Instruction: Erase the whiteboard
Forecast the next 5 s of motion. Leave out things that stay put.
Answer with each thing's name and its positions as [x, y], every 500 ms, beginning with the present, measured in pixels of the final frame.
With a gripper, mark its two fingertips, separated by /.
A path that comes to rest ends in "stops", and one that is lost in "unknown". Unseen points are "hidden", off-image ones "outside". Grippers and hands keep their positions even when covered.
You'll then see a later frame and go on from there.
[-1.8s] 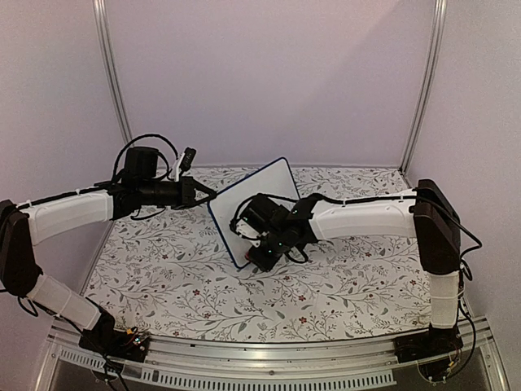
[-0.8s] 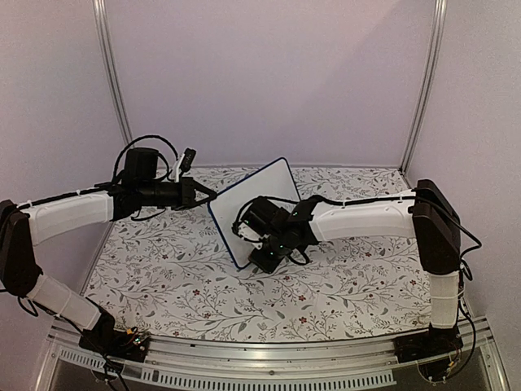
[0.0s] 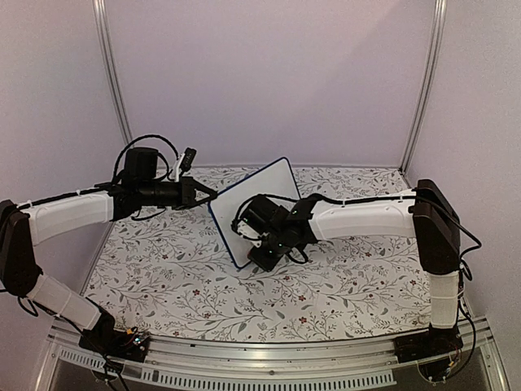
red and black eraser: [255, 258] [253, 260] [251, 260] [249, 258] [247, 256] [248, 257] [253, 260] [259, 261] [262, 255] [278, 239] [279, 235]
robot's right gripper: [258, 259]/[262, 255] [259, 260]/[263, 256] [254, 265]/[257, 261] [256, 265]/[259, 261] [250, 256]/[253, 251] [254, 260]/[257, 256] [256, 261]/[259, 257] [260, 263]/[264, 259] [262, 256]/[266, 252] [281, 238]/[285, 234] [281, 237]/[285, 233]

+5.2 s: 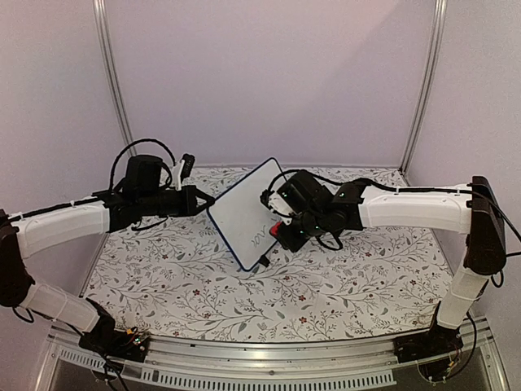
red and black eraser: [279, 234] [278, 234] [270, 236] [265, 238] [259, 235] [256, 232] [260, 236] [263, 240] [267, 245] [273, 252] [272, 250]
robot's left gripper: [212, 201]/[212, 201] [209, 207]/[214, 206] [205, 193]/[221, 191] [216, 199]/[230, 197] [221, 201]/[228, 200] [223, 202]/[227, 202] stops
robot's right gripper: [281, 236]/[285, 232] [280, 236]/[284, 232] [272, 238]/[276, 234] [266, 238]/[270, 235] [258, 236]/[262, 232] [257, 231]/[260, 227] [264, 237]/[267, 233] [264, 240]/[267, 236] [266, 245]/[269, 241] [273, 253]/[276, 249] [274, 253]/[276, 248]

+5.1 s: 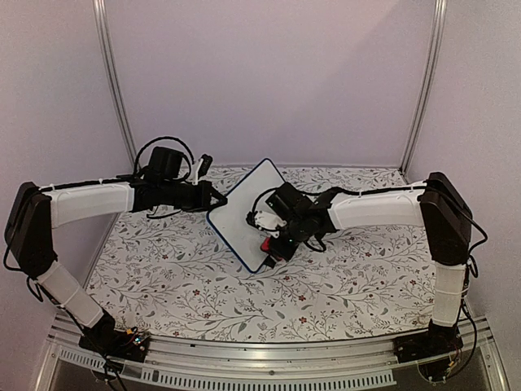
red and black eraser: [272, 249] [266, 229] [277, 246] [268, 233] [269, 231] [284, 247] [274, 229] [277, 231] [279, 226] [279, 218] [282, 225]
robot's right gripper: [272, 249]/[274, 245] [266, 230]/[269, 226] [275, 246]/[278, 243] [269, 237]/[271, 233] [268, 231]/[271, 228] [282, 249]/[284, 245] [272, 229]/[274, 225] [275, 229]/[278, 225] [285, 243]/[287, 239] [278, 216]/[281, 213] [280, 227]/[283, 224]

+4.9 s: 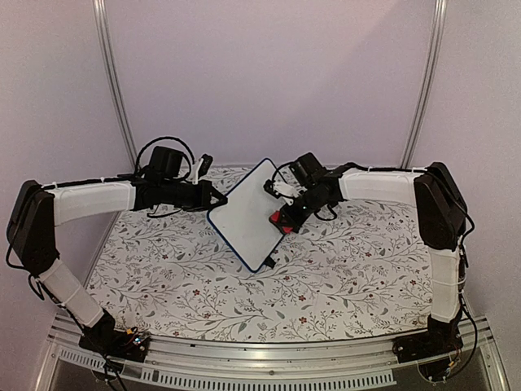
red and black eraser: [281, 223] [289, 236] [294, 224] [298, 208] [298, 211] [292, 217] [292, 218] [293, 219] [293, 220] [289, 214] [286, 214]
robot's left gripper: [225, 201]/[226, 201] [225, 201]/[226, 201] [226, 201]/[227, 200] [226, 202]/[227, 202] [224, 204]/[225, 204] [219, 206]/[224, 206] [213, 203]/[225, 202] [223, 188]/[236, 186] [231, 197]/[238, 196] stops
robot's right gripper: [279, 224]/[282, 221] [286, 238]/[289, 235] [291, 214]/[295, 211] [296, 208]/[300, 205] [296, 212]/[300, 209] [291, 218]/[294, 216] [290, 217]/[294, 215] [291, 217]/[294, 215] [293, 222]/[297, 220] [286, 213]/[289, 211] [284, 214]/[288, 213]

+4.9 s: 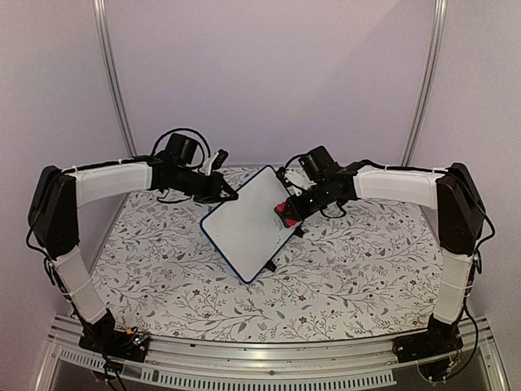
red and black eraser: [287, 214] [284, 216] [283, 218] [282, 223] [283, 232] [286, 240] [288, 245] [288, 234] [288, 232] [287, 229] [287, 226]
robot's right gripper: [284, 214]/[288, 212] [282, 216]/[286, 214] [280, 219]/[284, 217] [279, 222]/[282, 221] [280, 234]/[284, 231] [282, 240]/[286, 238] [286, 247]/[290, 244] [286, 235]/[290, 233] [286, 234]/[289, 231] [284, 229]/[288, 227] [285, 226]/[288, 224]

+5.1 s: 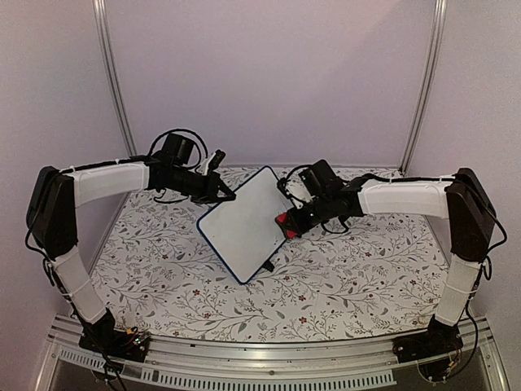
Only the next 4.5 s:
red and black eraser: [287, 226] [288, 218] [288, 213] [288, 224] [289, 230] [286, 220] [287, 218] [292, 227] [286, 212] [289, 229]
robot's right gripper: [285, 225]/[289, 223] [290, 221]/[294, 219] [286, 213]/[289, 211] [286, 222]/[289, 220] [288, 232]/[291, 230] [283, 213]/[287, 211] [286, 221]/[289, 219] [291, 230]/[294, 228] [283, 210]/[286, 208] [285, 227]/[288, 226]

